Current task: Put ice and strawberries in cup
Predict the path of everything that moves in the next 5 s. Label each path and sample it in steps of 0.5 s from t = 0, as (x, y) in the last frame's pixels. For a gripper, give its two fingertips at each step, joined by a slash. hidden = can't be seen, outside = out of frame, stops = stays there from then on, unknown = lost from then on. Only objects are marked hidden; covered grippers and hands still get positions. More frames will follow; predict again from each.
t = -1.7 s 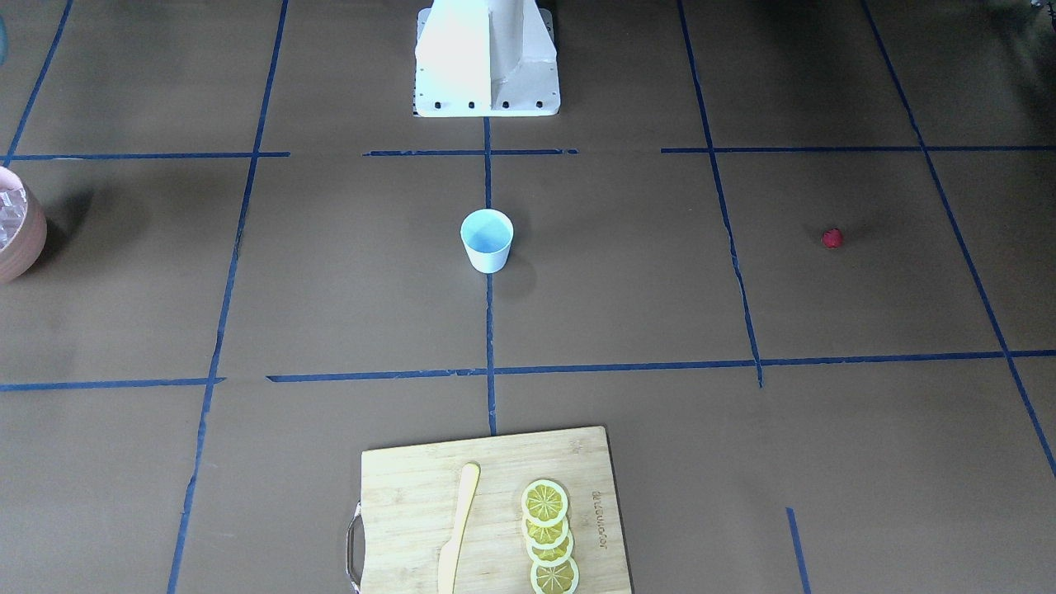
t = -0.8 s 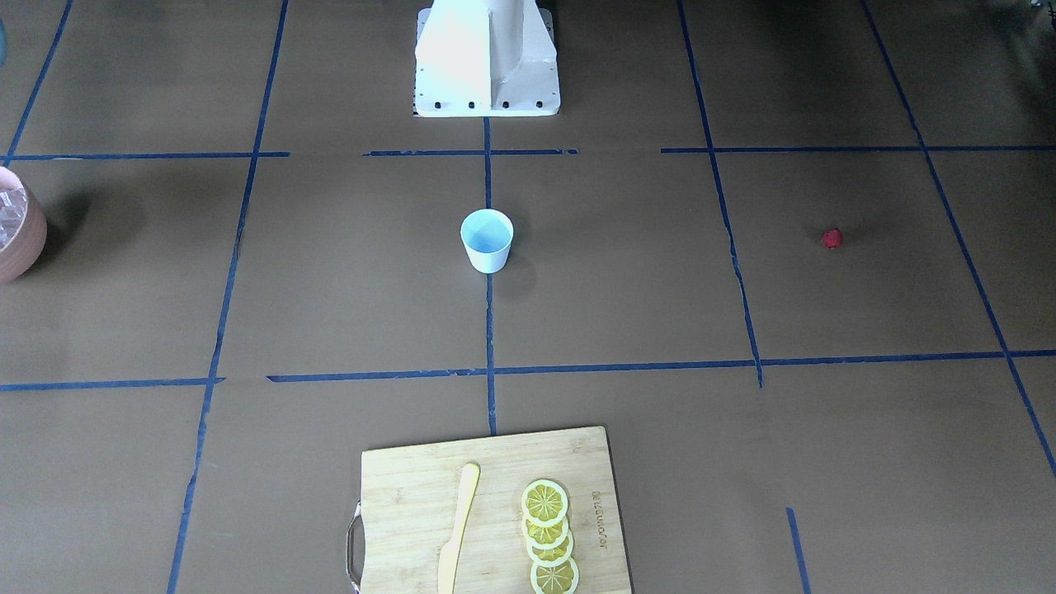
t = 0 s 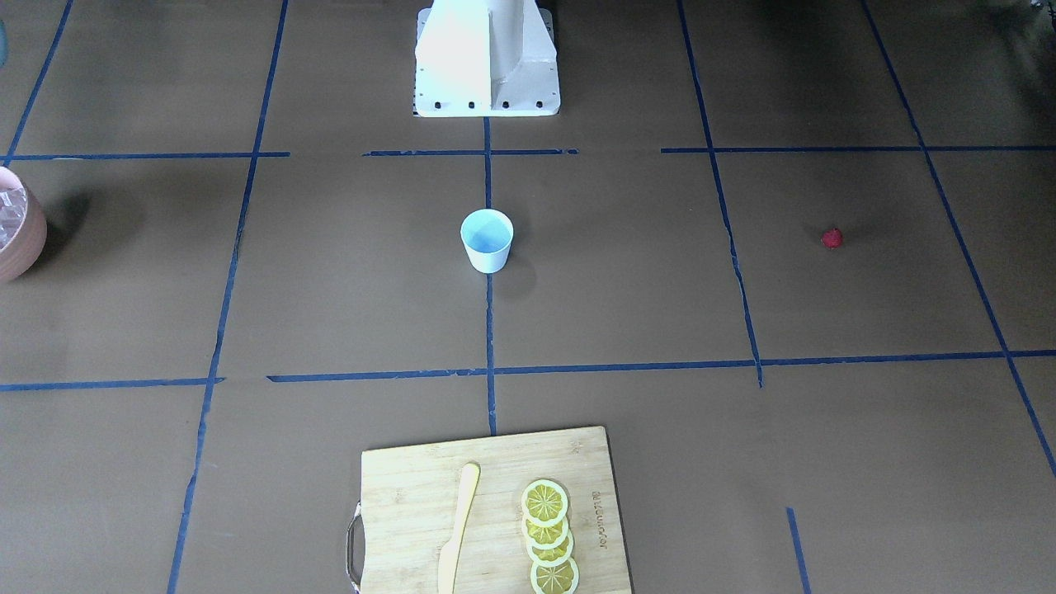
clear ice cube: hidden hidden hidden hidden hidden hidden (37, 199) (240, 230) (461, 212) hidden hidden
black robot gripper: outside outside outside outside outside outside (31, 195)/(49, 194) (227, 228)/(253, 227) (451, 211)/(470, 211) (488, 212)/(506, 212) (485, 221)/(504, 221)

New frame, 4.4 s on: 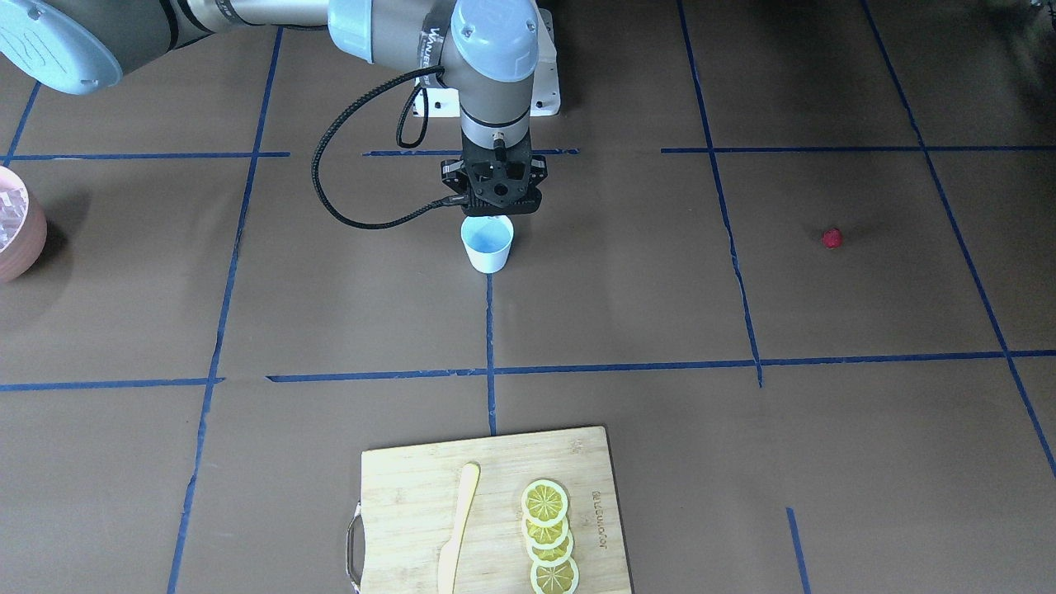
black robot gripper: (488, 211)/(507, 211) (485, 220)/(504, 220) (482, 229)/(502, 229) (360, 220)/(382, 218) (202, 205)/(227, 202) (45, 191)/(72, 186) outside outside outside outside outside

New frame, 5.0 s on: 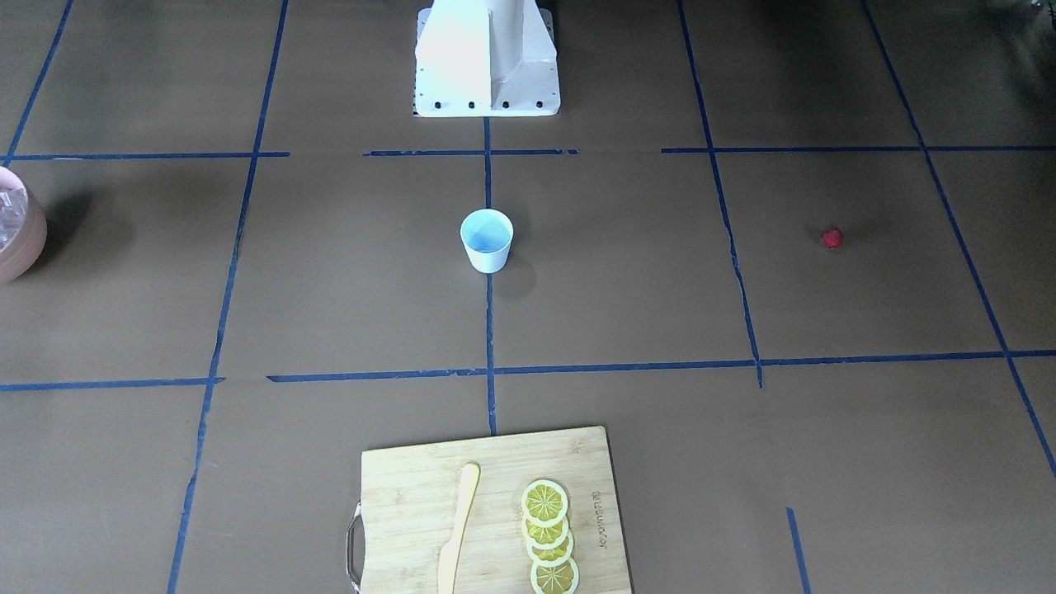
clear ice cube: hidden hidden hidden hidden hidden hidden (460, 207) (490, 217) (495, 228) (493, 238) (492, 246)
black robot gripper: outside outside outside outside outside outside (450, 207)/(471, 203) (480, 216)/(500, 214) (479, 217)/(514, 214) (469, 217)/(523, 210) (450, 214)/(519, 206)

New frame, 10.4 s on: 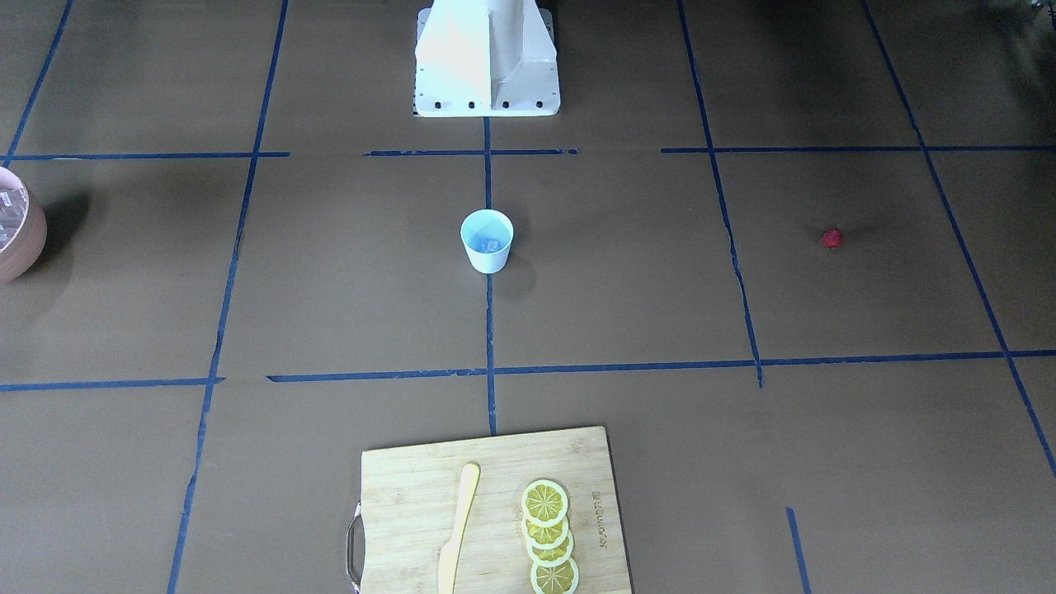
clear ice cube: hidden hidden hidden hidden hidden hidden hidden hidden (422, 206) (479, 218) (483, 220)
black robot gripper: outside outside outside outside outside outside outside outside (412, 207)/(434, 202) (469, 216)/(489, 215) (473, 218)/(493, 217)

